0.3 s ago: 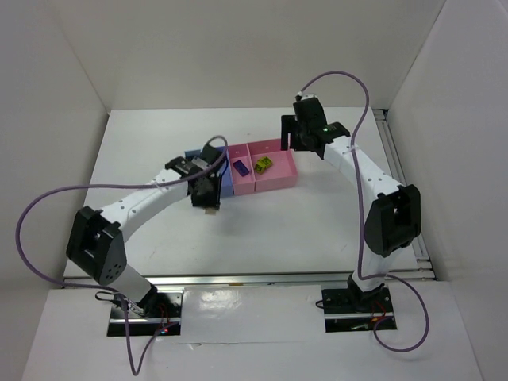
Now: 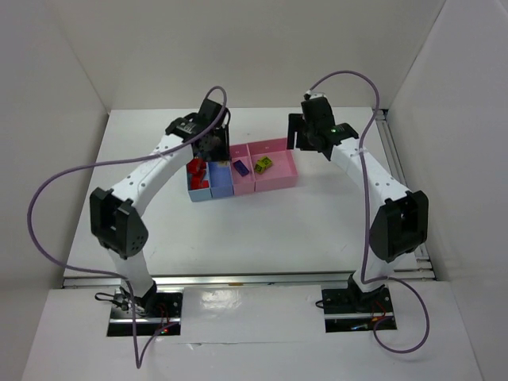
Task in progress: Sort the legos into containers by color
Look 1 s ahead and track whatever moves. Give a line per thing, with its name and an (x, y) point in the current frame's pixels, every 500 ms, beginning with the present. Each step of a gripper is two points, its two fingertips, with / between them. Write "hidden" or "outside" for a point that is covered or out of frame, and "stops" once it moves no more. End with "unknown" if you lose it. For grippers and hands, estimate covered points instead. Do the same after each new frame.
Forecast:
small beige lego brick: (222, 162) (211, 160) (219, 162)
robot's left gripper: (219, 160)/(228, 159) (207, 160)/(223, 159) (205, 148)/(229, 147)
robot's right gripper: (291, 143)/(311, 144) (297, 141)/(319, 143) (303, 139)/(330, 143)

